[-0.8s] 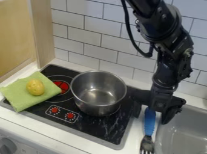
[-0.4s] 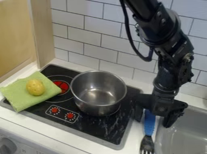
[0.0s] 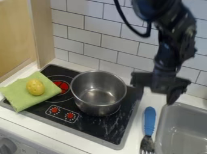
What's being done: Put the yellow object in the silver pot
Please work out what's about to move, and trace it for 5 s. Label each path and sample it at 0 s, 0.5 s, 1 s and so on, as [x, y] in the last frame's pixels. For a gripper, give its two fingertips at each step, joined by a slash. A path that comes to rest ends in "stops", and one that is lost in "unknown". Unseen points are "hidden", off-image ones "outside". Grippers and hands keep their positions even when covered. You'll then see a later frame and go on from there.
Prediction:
yellow potato: [35, 87] [35, 87] [35, 87] [35, 87] [35, 87] [35, 87] [35, 87] [36, 87] [37, 87] [40, 80] [43, 74]
black robot gripper: [139, 99]/[169, 104] [128, 64]/[162, 63] [100, 46]/[136, 41] [49, 56]/[84, 49] [21, 72]/[53, 59] [19, 83]/[43, 65] [19, 94]/[40, 75] [27, 94]/[44, 77] [33, 96]/[48, 80] [35, 90]/[50, 75] [38, 83]/[52, 70]

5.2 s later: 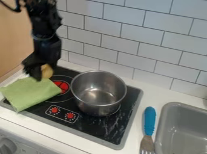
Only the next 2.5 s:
yellow potato: [44, 71] [81, 64] [105, 67] [108, 81] [110, 89] [108, 97]
black robot gripper: [39, 80]/[52, 68] [75, 73]/[90, 63] [98, 75]/[114, 65] [102, 89]/[117, 79] [105, 97]/[120, 88] [101, 104]/[118, 95]

